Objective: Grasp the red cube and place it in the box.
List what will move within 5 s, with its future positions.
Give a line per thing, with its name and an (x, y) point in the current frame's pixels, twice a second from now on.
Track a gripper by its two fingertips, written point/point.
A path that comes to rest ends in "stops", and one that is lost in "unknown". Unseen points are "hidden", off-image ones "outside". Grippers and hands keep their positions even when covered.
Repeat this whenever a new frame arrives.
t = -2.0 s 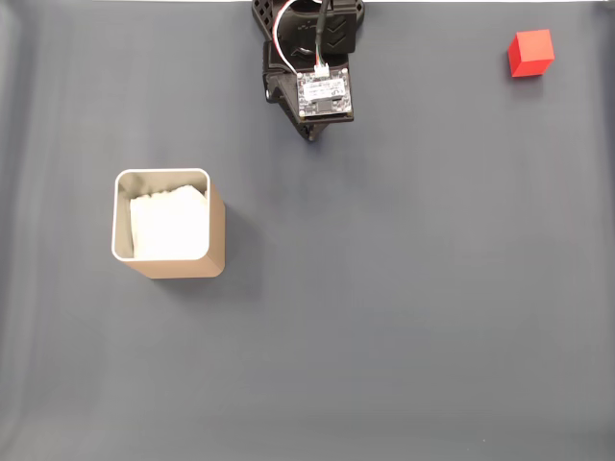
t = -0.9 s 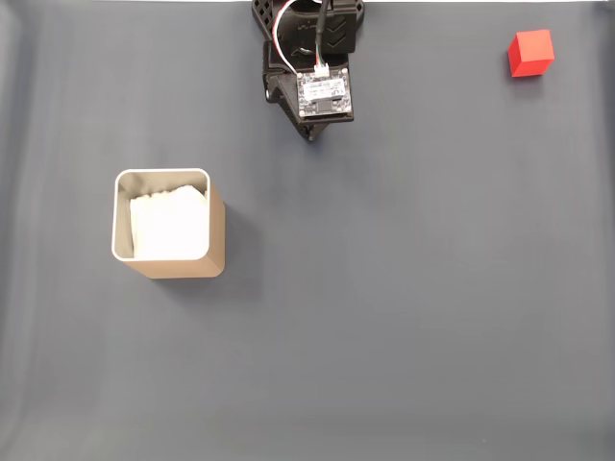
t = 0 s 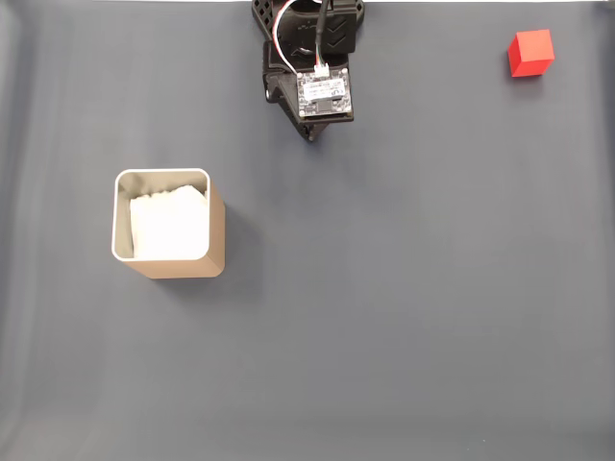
black robot gripper: (308, 139)/(313, 140) (308, 139)/(313, 140) (308, 139)/(313, 140) (308, 139)/(313, 140) (308, 139)/(313, 140) (308, 139)/(313, 140) (308, 139)/(313, 140) (308, 139)/(313, 140) (308, 139)/(313, 140) (308, 139)/(313, 140) (304, 157)/(310, 159)

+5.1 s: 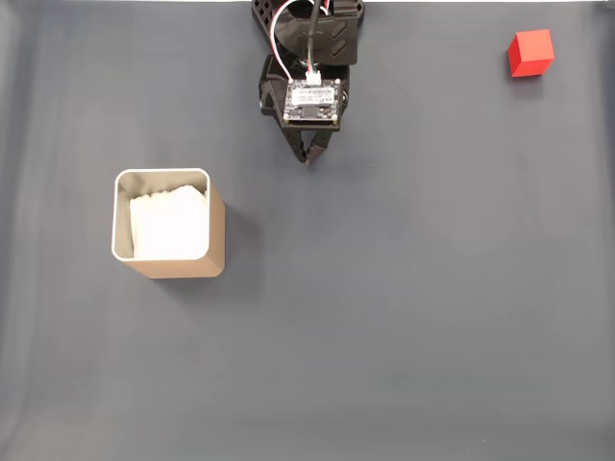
black robot gripper: (303, 161)/(309, 163) (327, 158)/(334, 160) (378, 128)/(385, 127) (436, 65)/(443, 60) (457, 30)/(461, 17) (483, 48)/(486, 5) (511, 81)/(511, 20) (533, 73)/(528, 12) (534, 76)/(528, 16) (530, 81)/(523, 23) (526, 83)/(519, 25)

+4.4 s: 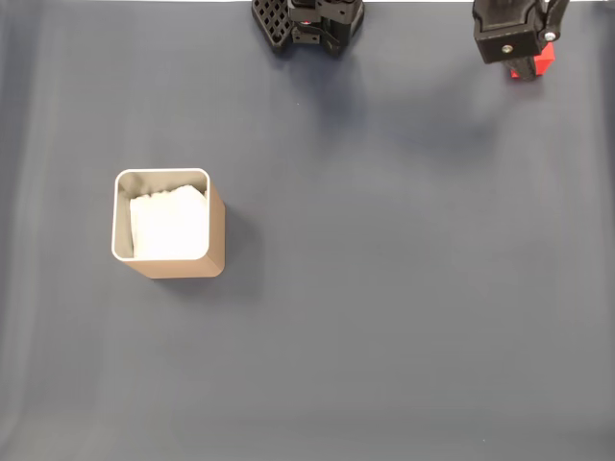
black robot gripper: (530, 81)/(524, 22) (526, 83)/(520, 24) (522, 85)/(516, 27) (535, 86)/(526, 29) (545, 82)/(534, 26) (547, 74)/(534, 19) (545, 75)/(532, 20) (546, 76)/(533, 21) (545, 73)/(533, 20) (546, 68)/(534, 16) (542, 62)/(529, 11)

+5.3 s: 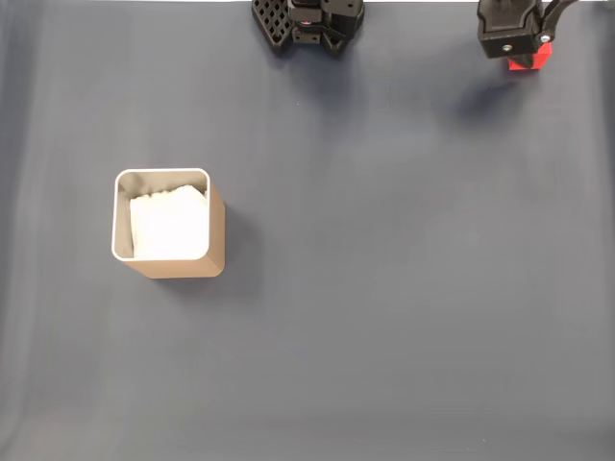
red cube: (529, 47) (529, 47) (529, 47) (529, 47) (529, 47) (529, 47) (529, 47) (529, 47) (528, 57) (524, 65) (526, 79)
black robot gripper: (529, 66)/(520, 15) (529, 69)/(519, 18) (529, 73)/(518, 20) (525, 75)/(515, 22) (511, 77)/(507, 24) (509, 85)/(509, 28) (512, 88)/(511, 30) (515, 88)/(514, 31) (519, 85)/(517, 39) (515, 87)/(517, 47) (514, 100)/(524, 62)

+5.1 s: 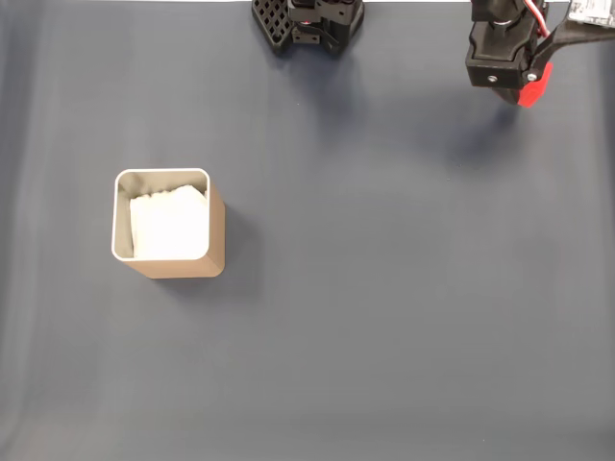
red cube: (527, 82) (519, 93) (450, 107) (402, 138) (353, 179) (278, 225) (203, 231) (163, 219) (142, 211) (138, 209) (151, 214)
black robot gripper: (514, 104)/(526, 65) (497, 113)/(521, 79) (426, 125)/(459, 92) (378, 149)/(420, 132) (329, 184)/(379, 182) (256, 220)/(310, 238) (184, 218)/(235, 254) (147, 203)/(193, 245) (130, 194)/(171, 238) (127, 191)/(167, 235) (132, 194)/(175, 235)

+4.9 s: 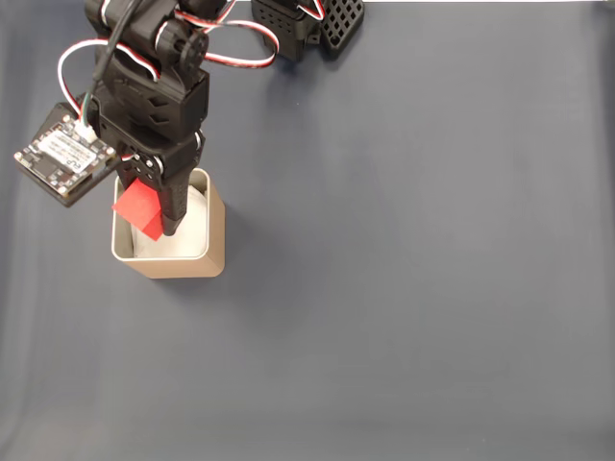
red cube: (141, 209) (189, 230) stops
black robot gripper: (130, 192)/(169, 234) (143, 200)/(199, 239) (142, 201)/(174, 225) (140, 202)/(149, 210) (220, 174)/(228, 179) (284, 140)/(292, 143) (301, 131)/(307, 132) (308, 131)/(313, 132) (311, 134)/(316, 135) (313, 137)/(318, 138) (315, 139)/(320, 140)

